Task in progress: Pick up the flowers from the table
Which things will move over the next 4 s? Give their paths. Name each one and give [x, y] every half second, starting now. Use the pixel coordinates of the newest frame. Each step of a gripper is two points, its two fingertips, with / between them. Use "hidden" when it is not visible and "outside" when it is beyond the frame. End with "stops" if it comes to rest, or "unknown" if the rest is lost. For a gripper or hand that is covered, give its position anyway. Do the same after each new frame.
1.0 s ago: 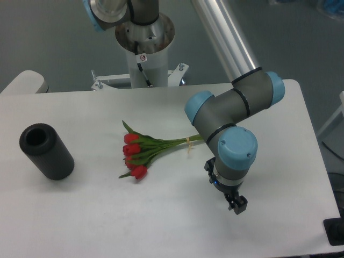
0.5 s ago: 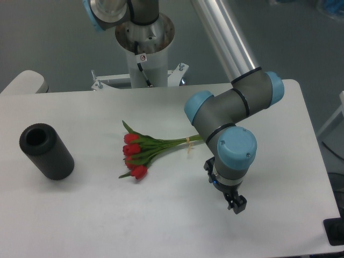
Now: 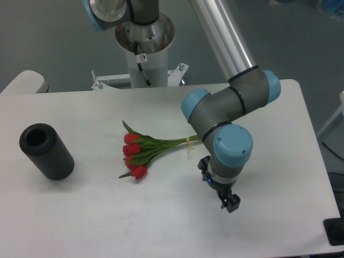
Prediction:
bunch of red tulips: [159, 147] [159, 147] [159, 147] [160, 148] [161, 149] [163, 151] [173, 158] [186, 175] [201, 192]
gripper: [225, 205]/[207, 180] [203, 188]/[188, 163] [180, 168]/[170, 142] [169, 158]/[161, 133] [166, 156]/[160, 137] [167, 154]/[165, 146] [177, 159]/[176, 154] [190, 172]/[188, 169] [207, 193]/[205, 190]

